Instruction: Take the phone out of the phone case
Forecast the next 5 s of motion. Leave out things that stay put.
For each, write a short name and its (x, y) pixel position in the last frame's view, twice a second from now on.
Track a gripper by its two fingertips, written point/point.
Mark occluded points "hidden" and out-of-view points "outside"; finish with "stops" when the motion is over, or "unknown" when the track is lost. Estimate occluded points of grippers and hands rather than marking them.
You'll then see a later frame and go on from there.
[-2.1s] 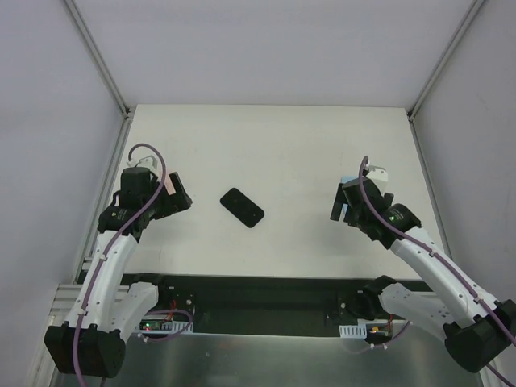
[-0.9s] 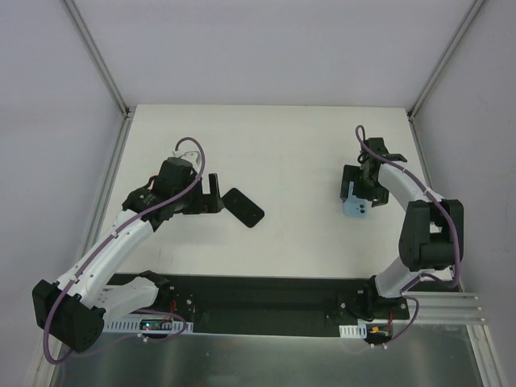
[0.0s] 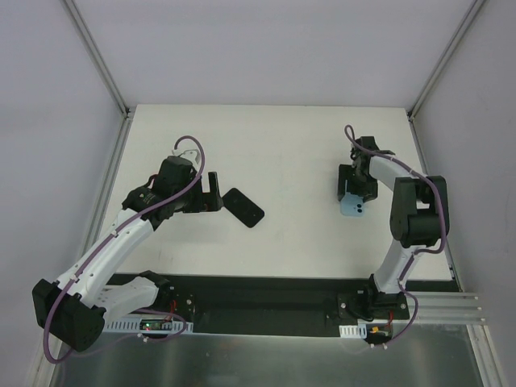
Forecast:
phone in light blue case: (352, 196) (305, 224) (306, 220) (311, 214) (312, 212) (312, 212) (312, 212) (312, 212) (312, 212) (309, 217) (303, 228)
robot's left gripper: (197, 204)/(223, 203) (207, 209)/(233, 208) (221, 210)/(246, 210) (224, 204)/(249, 204) (255, 194)/(278, 208) (292, 202)/(302, 225) (301, 203)/(307, 225) (299, 201)/(305, 223) (297, 201)/(304, 223) (299, 209)/(304, 222) (291, 225)/(299, 238)
robot's right gripper: (340, 199)/(361, 201) (294, 233)/(314, 220) (295, 230)/(320, 221) (314, 228)/(340, 223) (324, 222)/(351, 228) (356, 215)/(382, 230) (361, 225)/(388, 241) (360, 227)/(387, 242) (359, 226)/(385, 241) (358, 226)/(383, 242) (341, 224)/(360, 241)

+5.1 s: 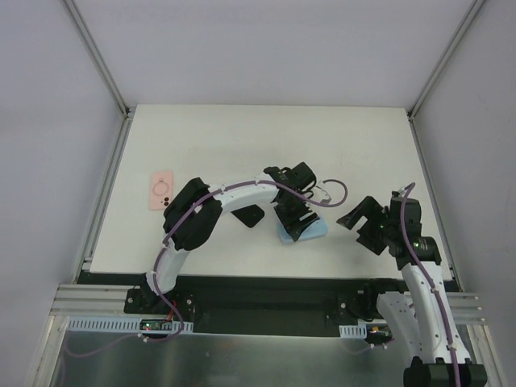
robot's left gripper: (291, 226)/(298, 239) (292, 225)/(300, 238) (298, 229)/(298, 230) (277, 225)/(292, 244) (284, 227)/(298, 248) (289, 230)/(296, 241) (287, 229)/(296, 244) (290, 226)/(300, 241) (293, 223)/(303, 236) (295, 224)/(303, 235) (295, 217)/(309, 240)
robot's right gripper: (339, 221)/(357, 239) (325, 216)/(337, 237) (320, 223)/(328, 246) (329, 220)/(340, 243) (332, 223)/(343, 246) (333, 223)/(344, 245) (332, 223)/(343, 247) (322, 220)/(334, 242) (311, 213)/(318, 226) (314, 216)/(315, 217) (319, 207)/(320, 209)

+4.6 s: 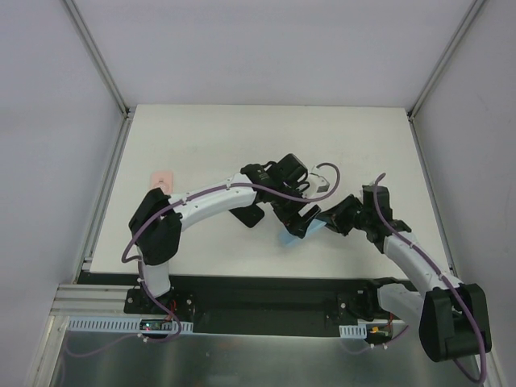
phone in light blue case: (304, 227) (309, 219) hidden hidden hidden (272, 183) (271, 177) (270, 169) (269, 164) stops
robot's left gripper: (293, 219)/(305, 236) (295, 216)/(310, 239) (296, 209)/(306, 226) (300, 214)/(301, 218) (296, 219)/(297, 220) (278, 198)/(279, 198) (269, 181)/(270, 181) (273, 169)/(273, 168) (271, 170)/(271, 169) stops
robot's right gripper: (316, 216)/(316, 218) (319, 204)/(320, 206) (320, 206)/(321, 208) (320, 205)/(320, 207) (315, 183)/(324, 207) (327, 171)/(339, 192) (311, 208)/(318, 214) (284, 202)/(289, 207) (276, 185)/(276, 187) stops

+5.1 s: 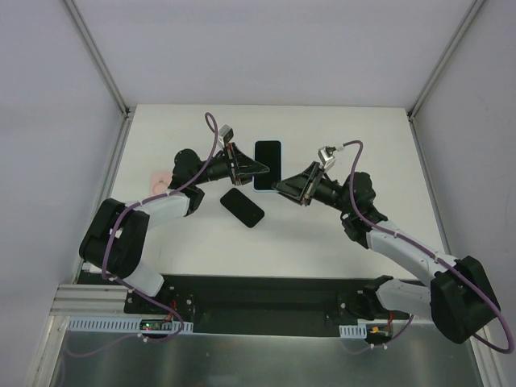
phone in light blue case: (267, 166) (267, 168) (267, 173) (265, 176) (264, 178) (264, 178) (263, 177) (266, 174) stops
robot's left gripper: (268, 169)/(268, 168) (267, 170)/(267, 170) (268, 177)/(268, 176) (265, 177)/(265, 176) (265, 180)/(265, 179) (263, 179)/(263, 178) (263, 181)/(263, 180) (267, 178)/(266, 177) stops
robot's right gripper: (272, 184)/(272, 187) (272, 187)/(272, 188) (272, 193)/(273, 194) (268, 195)/(269, 196) (270, 201)/(272, 200) (272, 206)/(272, 206) (270, 201)/(279, 194) (270, 198)/(276, 199) (270, 200)/(271, 200) (268, 198)/(268, 199) (270, 202)/(271, 202)

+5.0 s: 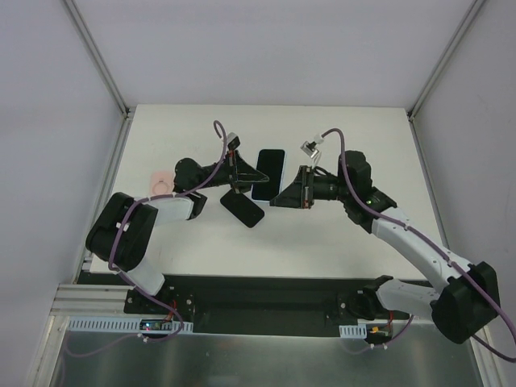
phone in light blue case: (268, 175) (275, 179) (279, 180) (279, 180) (277, 175) (275, 172) (274, 168) (273, 168) (271, 174) (268, 175) (266, 174)
robot's left gripper: (268, 178)/(268, 177) (275, 182)/(275, 181) (279, 182)/(279, 181) (279, 183)/(279, 182) (277, 181)/(277, 180) (275, 176)/(275, 175) (276, 173)/(275, 172) (273, 171)/(273, 170) (272, 178)/(272, 177) (269, 178)/(269, 177) (267, 177)/(267, 176)
robot's right gripper: (271, 203)/(271, 203) (276, 209)/(278, 207) (279, 208)/(280, 206) (276, 211)/(285, 199) (277, 199)/(281, 197) (277, 198)/(278, 198) (277, 195)/(279, 194) (274, 192)/(274, 191) (285, 192)/(294, 188) (275, 186)/(279, 189) (271, 188)/(271, 188)

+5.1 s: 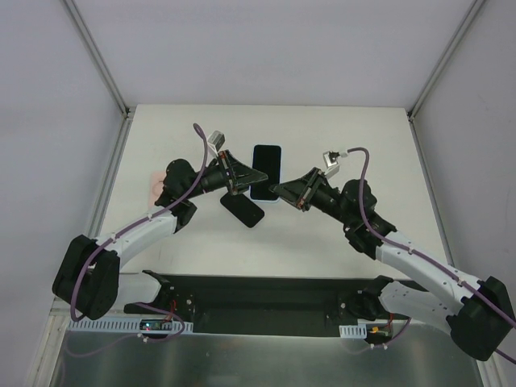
phone in light blue case: (265, 173) (264, 175) (257, 180) (257, 181) (257, 181) (255, 178) (254, 173) (251, 162) (246, 149) (242, 142) (239, 141)
robot's left gripper: (266, 176)/(266, 176) (261, 173)/(259, 168) (261, 175)/(260, 172) (260, 177)/(258, 172) (259, 176)/(259, 176) (257, 171)/(256, 170) (256, 170)/(256, 169) (257, 167)/(257, 166) (253, 150)/(252, 149) (246, 134)/(245, 133) (246, 134)/(245, 134)
robot's right gripper: (270, 188)/(271, 188) (271, 189)/(272, 190) (265, 193)/(266, 193) (266, 192)/(267, 192) (266, 188)/(268, 191) (278, 186)/(280, 189) (270, 186)/(270, 187) (268, 183)/(268, 183) (261, 164)/(260, 165) (251, 155)/(250, 155) (249, 159)/(248, 159)

